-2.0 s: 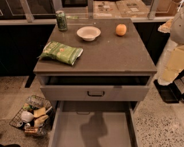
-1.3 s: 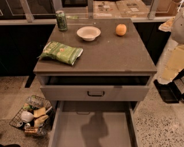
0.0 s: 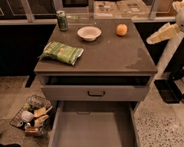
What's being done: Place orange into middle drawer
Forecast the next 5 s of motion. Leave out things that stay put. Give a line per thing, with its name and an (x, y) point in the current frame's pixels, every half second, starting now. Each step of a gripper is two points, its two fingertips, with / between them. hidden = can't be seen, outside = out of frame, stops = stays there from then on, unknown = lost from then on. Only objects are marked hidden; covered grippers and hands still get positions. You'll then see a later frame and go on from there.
robot gripper with yellow fingers: (148, 41)/(173, 4) (139, 32)/(170, 2) (135, 29)/(167, 2) (130, 28)/(161, 4) (121, 28)/(152, 10) (117, 30)/(145, 16) (113, 32)/(138, 20) (112, 32)/(135, 23) (111, 33)/(131, 26) (114, 32)/(122, 27) (114, 31)/(119, 27)

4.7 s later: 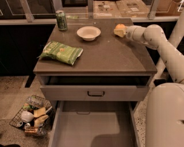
orange: (120, 30) (120, 30) (121, 28) (122, 25) (123, 22) (125, 27) (119, 39) (114, 47) (112, 53) (109, 73) (107, 95)
robot gripper with yellow fingers: (114, 31)/(120, 27) (114, 32)/(119, 27) (115, 30)/(120, 25) (116, 27)/(121, 22) (117, 24)/(122, 19) (117, 30)/(124, 24) (111, 43)/(119, 35) (106, 52)/(115, 42) (104, 58)/(113, 48) (102, 79)/(111, 66) (100, 103)/(109, 88)

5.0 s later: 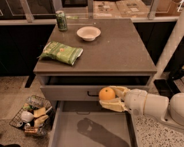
orange: (107, 95) (106, 95) (101, 104) (93, 115) (87, 120) (86, 119) (82, 119) (78, 121) (76, 124) (74, 128) (73, 129)
robot gripper with yellow fingers: (100, 103)/(109, 88) (100, 103)/(108, 88) (95, 111)/(103, 97) (88, 122)/(94, 108) (83, 126)/(88, 113) (81, 126)/(86, 113) (78, 125)/(82, 113) (74, 127)/(78, 115) (72, 130)/(76, 118) (70, 134)/(75, 122) (69, 135)/(74, 123)

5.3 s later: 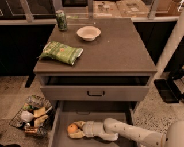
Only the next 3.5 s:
robot gripper with yellow fingers: (69, 135)/(74, 123) (69, 134)/(73, 123) (69, 144)/(78, 117) (69, 144)/(79, 116) (72, 145)/(84, 114) (77, 146)/(92, 113) (81, 146)/(101, 110) (83, 146)/(104, 107)

